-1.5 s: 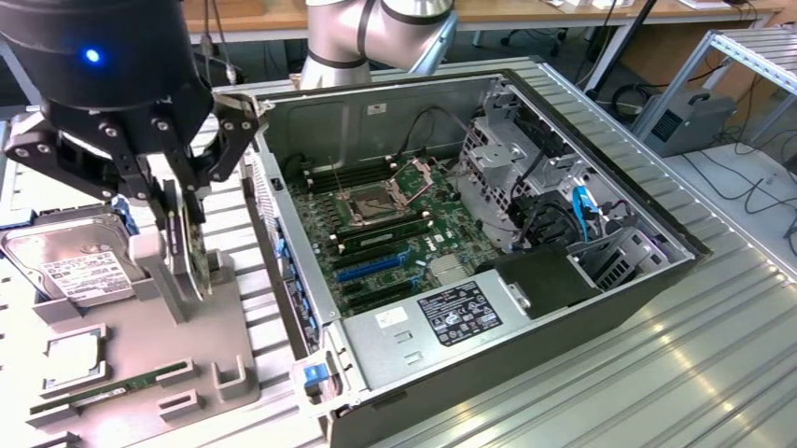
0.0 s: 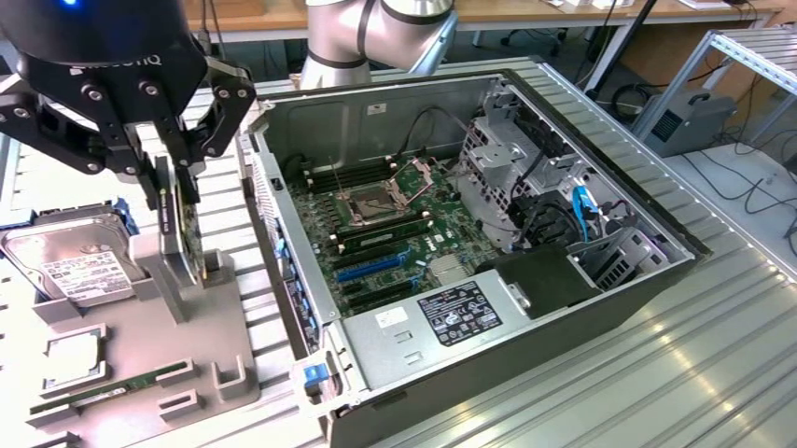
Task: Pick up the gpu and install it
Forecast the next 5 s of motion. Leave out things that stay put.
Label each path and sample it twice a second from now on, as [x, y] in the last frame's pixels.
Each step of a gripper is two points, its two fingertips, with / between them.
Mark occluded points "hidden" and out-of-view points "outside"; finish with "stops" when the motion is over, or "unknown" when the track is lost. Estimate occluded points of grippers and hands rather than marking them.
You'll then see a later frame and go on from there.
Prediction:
graphics card: [178, 208] [177, 203] [177, 199] [176, 194] [191, 188] [211, 182] [235, 177] [260, 172] [280, 169] [304, 166] [332, 162]
black robot gripper: [157, 209]/[191, 203] [155, 204]/[189, 198] [153, 199]/[188, 193] [151, 194]/[187, 188] [169, 190]/[204, 184] [192, 186]/[226, 180] [218, 182]/[249, 175] [243, 177]/[273, 171] [263, 173]/[291, 167] [288, 169]/[315, 163] [314, 164]/[341, 158]

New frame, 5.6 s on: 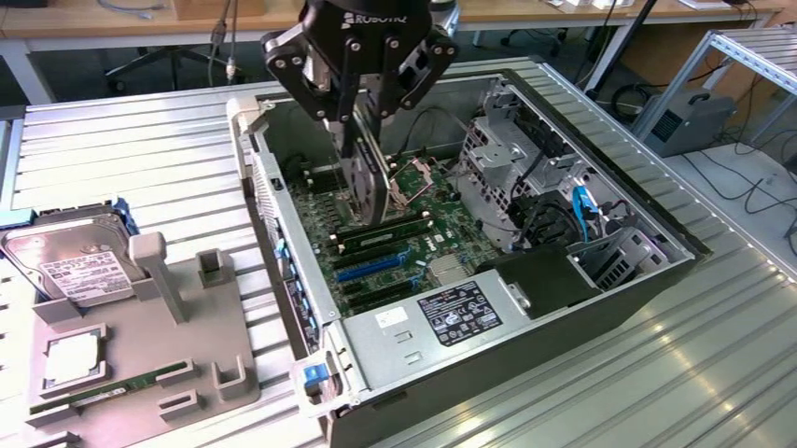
graphics card: [364, 157] [390, 151] [417, 146] [443, 141] [460, 137] [476, 134] [492, 128] [508, 122] [524, 116] [540, 110] [543, 108]
black robot gripper: [346, 157]/[371, 151] [374, 151]/[398, 145] [403, 146]/[426, 140] [435, 141]/[455, 134] [452, 137]/[471, 131] [470, 134]/[487, 128] [487, 129]/[504, 123] [505, 124]/[520, 118] [522, 119]/[537, 113] [540, 114]/[553, 108] [543, 113]/[557, 107]

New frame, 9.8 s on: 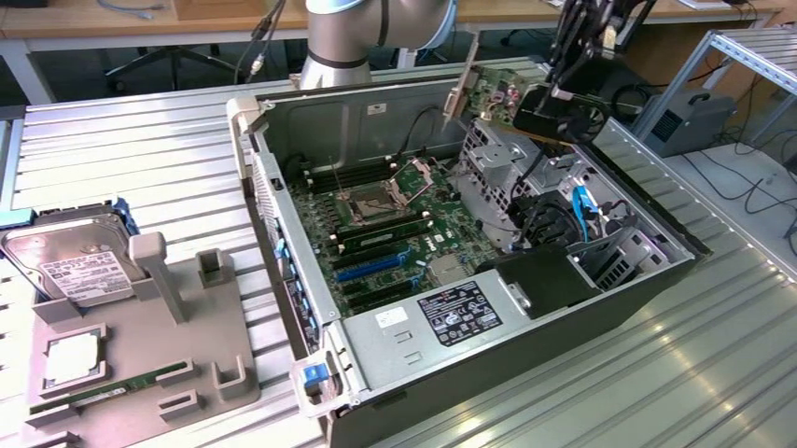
graphics card: [532, 106] [530, 107] [529, 108] [527, 111] [524, 114] [519, 117] [513, 120] [507, 123] stops
black robot gripper: [554, 117]/[554, 106] [557, 117]/[553, 106] [558, 117]/[552, 106] [559, 117]/[550, 107] [555, 120]/[547, 110] [550, 122]/[541, 112] [543, 125]/[535, 115] [537, 128]/[528, 118] stops

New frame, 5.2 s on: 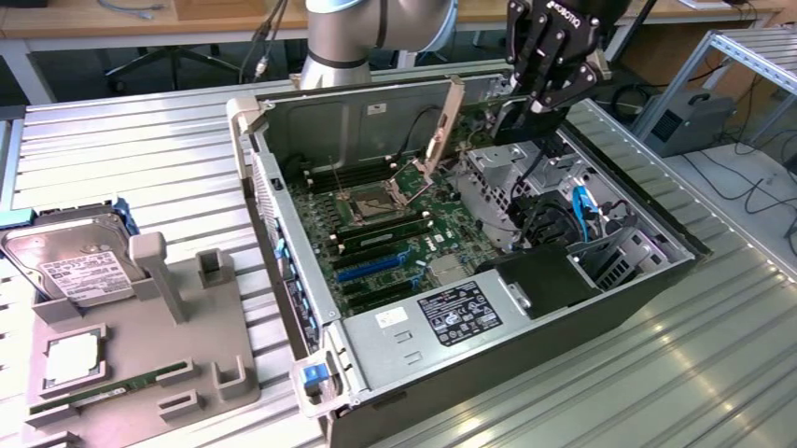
graphics card: [501, 123] [477, 133] [454, 143] [436, 151] [428, 156] [420, 162] [413, 168] [407, 172] [400, 176] [394, 180] [394, 180]
black robot gripper: [530, 128]/[522, 118] [506, 137]/[498, 127] [482, 146]/[474, 136] [464, 154]/[456, 144] [455, 158]/[449, 148] [446, 164]/[441, 154] [438, 170]/[433, 160] [432, 174]/[427, 164] [426, 179]/[421, 169] [420, 183]/[415, 173] [419, 183]/[414, 173]

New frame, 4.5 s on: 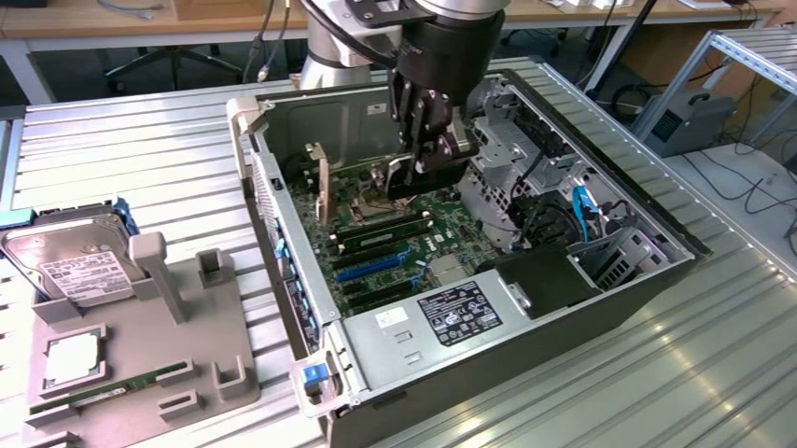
graphics card: [394, 180] [394, 180] [394, 180] [393, 183] [392, 188] [391, 194] [389, 199] [388, 205] [388, 211] [386, 216] [384, 220]
black robot gripper: [420, 183]/[415, 173] [419, 183]/[414, 173] [419, 183]/[414, 173] [418, 185]/[413, 175] [416, 191]/[411, 181] [415, 197]/[410, 187] [413, 203]/[408, 193] [412, 209]/[407, 199] [410, 214]/[405, 204] [408, 219]/[403, 209] [406, 224]/[401, 214]

